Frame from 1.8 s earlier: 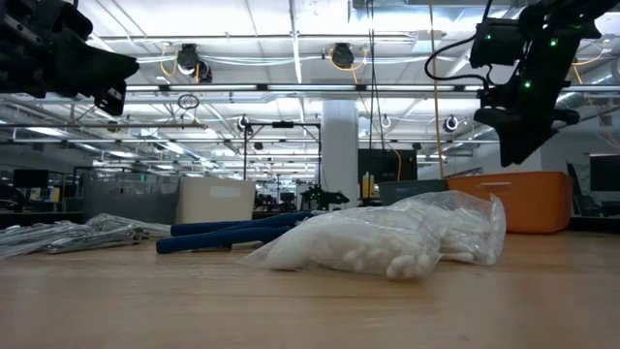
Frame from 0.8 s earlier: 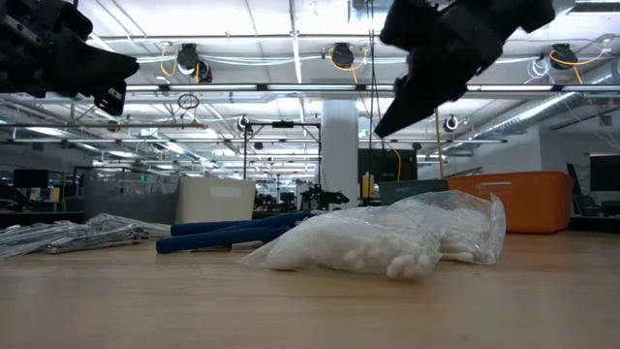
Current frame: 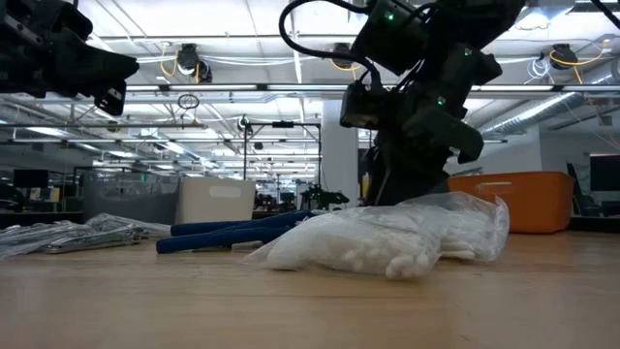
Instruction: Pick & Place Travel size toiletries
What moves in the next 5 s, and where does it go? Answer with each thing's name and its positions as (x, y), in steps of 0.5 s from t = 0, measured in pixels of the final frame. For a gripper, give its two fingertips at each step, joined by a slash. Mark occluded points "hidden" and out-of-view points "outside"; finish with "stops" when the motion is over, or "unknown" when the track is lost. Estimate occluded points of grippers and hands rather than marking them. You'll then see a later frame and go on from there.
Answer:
bag of cotton swabs: hidden (356, 224) (369, 144) (407, 134) hidden hidden hidden hidden hidden hidden hidden
robot's right gripper: (367, 240)/(360, 237) (364, 230)/(363, 229) (363, 119)/(363, 119) (413, 130)/(413, 130) (434, 161)/(439, 158) (385, 118)/(393, 123) (408, 73)/(401, 100) (459, 171)/(459, 197) (469, 196)/(469, 226) (450, 204)/(450, 235) (448, 211)/(447, 231)

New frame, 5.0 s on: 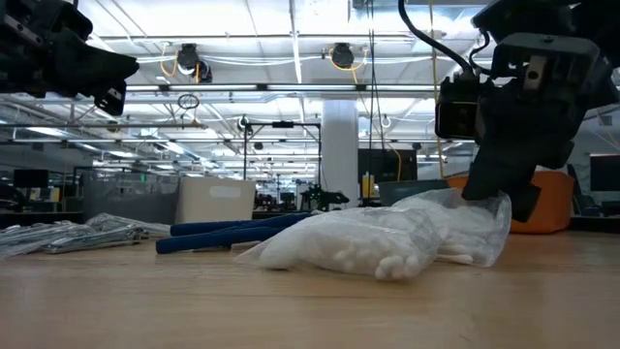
bag of cotton swabs: (446, 228) (420, 145) (395, 62) (416, 103) (422, 157) hidden hidden hidden hidden hidden hidden
bag of cotton swabs: (346, 243) (337, 245) (327, 247) (327, 247) (327, 247) (327, 247) (327, 247) (327, 247) (329, 246) (345, 237) (370, 201)
robot's right gripper: (448, 211)/(447, 231) (447, 200)/(447, 201) (414, 65)/(414, 66) (424, 108)/(424, 108) (425, 156)/(426, 156) (391, 125)/(401, 129) (368, 43)/(364, 56) (357, 86)/(334, 109) (384, 240)/(358, 239) (393, 259)/(380, 256) (403, 177)/(402, 177)

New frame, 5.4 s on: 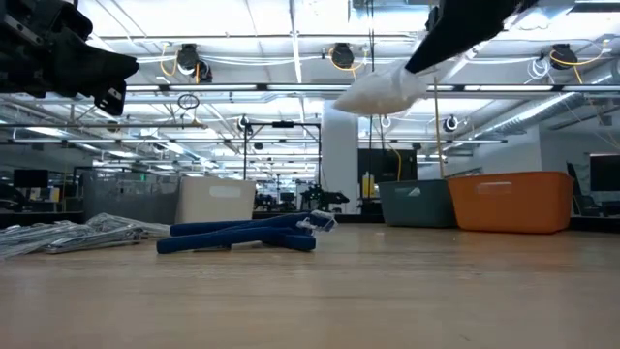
bag of cotton swabs: (383, 92) (413, 103) (423, 147) hidden hidden hidden hidden hidden hidden hidden hidden
robot's right gripper: (402, 84)/(402, 84) (431, 99)/(431, 99) (438, 146)/(438, 146) (428, 145)/(440, 144) (438, 87)/(444, 95) (450, 103)/(454, 112) (452, 104)/(453, 115) (466, 79)/(461, 93) (463, 92)/(460, 104) (486, 70)/(471, 85) (484, 88)/(471, 99)

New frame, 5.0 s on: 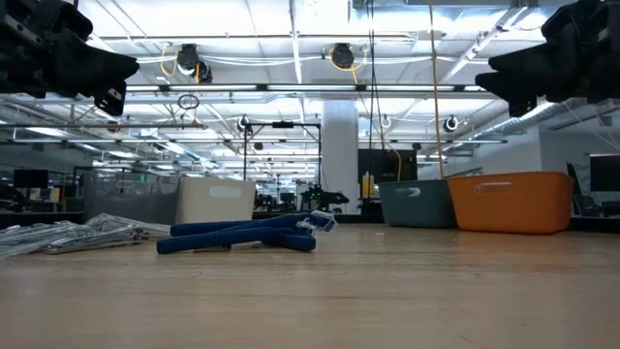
small clear toiletry packet: (126, 232) (126, 232) (126, 232) (126, 232) (126, 232) (126, 232) (126, 232) (126, 232) (124, 231) (126, 230) (142, 198)
robot's left gripper: (138, 62)/(137, 61) (138, 62)/(137, 61) (138, 62)/(137, 61) (139, 43)/(137, 42) (158, 55)/(157, 53) (192, 65)/(189, 53) (190, 129)/(191, 110) (173, 215)/(178, 213) (150, 229)/(153, 231) (146, 241)/(146, 243) (162, 206)/(163, 206)
robot's right gripper: (484, 88)/(471, 99) (495, 98)/(478, 109) stops

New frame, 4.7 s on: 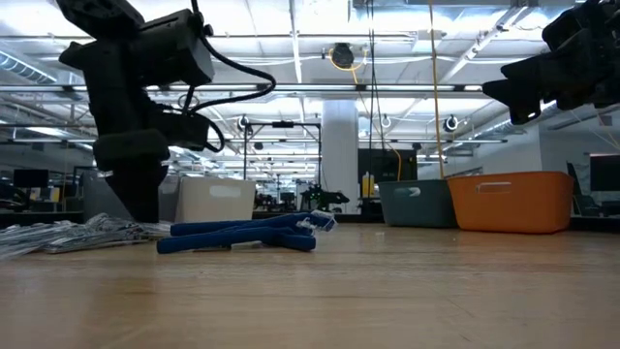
small clear toiletry packet: (128, 230) (151, 176) (155, 142) (118, 152) (113, 156) hidden hidden hidden hidden hidden hidden
robot's left gripper: (148, 236)/(148, 236) (180, 175)/(182, 175) (176, 141)/(178, 140) (135, 151)/(138, 151) (128, 156)/(131, 157) (120, 158)/(136, 159) (137, 160)/(153, 158) (173, 141)/(180, 129) (156, 131)/(156, 112) (88, 172)/(76, 157) (40, 222)/(19, 225)

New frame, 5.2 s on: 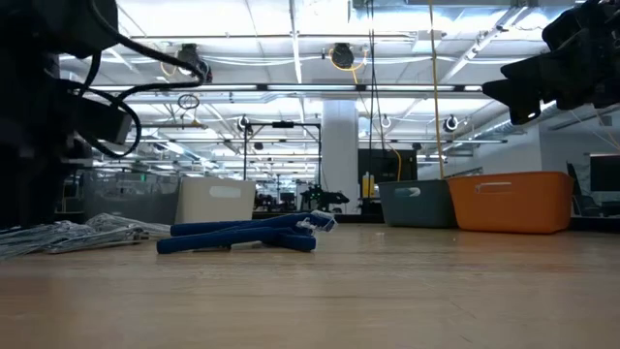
clear-wrapped cream toiletry item: (56, 233) (88, 233) (93, 233) (90, 233) (89, 233) (87, 232) (85, 214) (134, 159) (161, 134) (134, 155) (115, 176)
clear plastic toiletry packet: (128, 227) (164, 227) (170, 227) stops
flat clear toiletry packet: (94, 239) (108, 241) stops
robot's left gripper: (42, 236)/(17, 246) (113, 237)/(95, 242) (86, 243)/(71, 247) (58, 247)/(41, 250) (71, 246)/(52, 249) (73, 246)/(67, 247) (79, 234)/(75, 234) (162, 150)/(163, 149) (167, 130)/(170, 130) (131, 149)/(136, 150) (113, 173)/(118, 174)

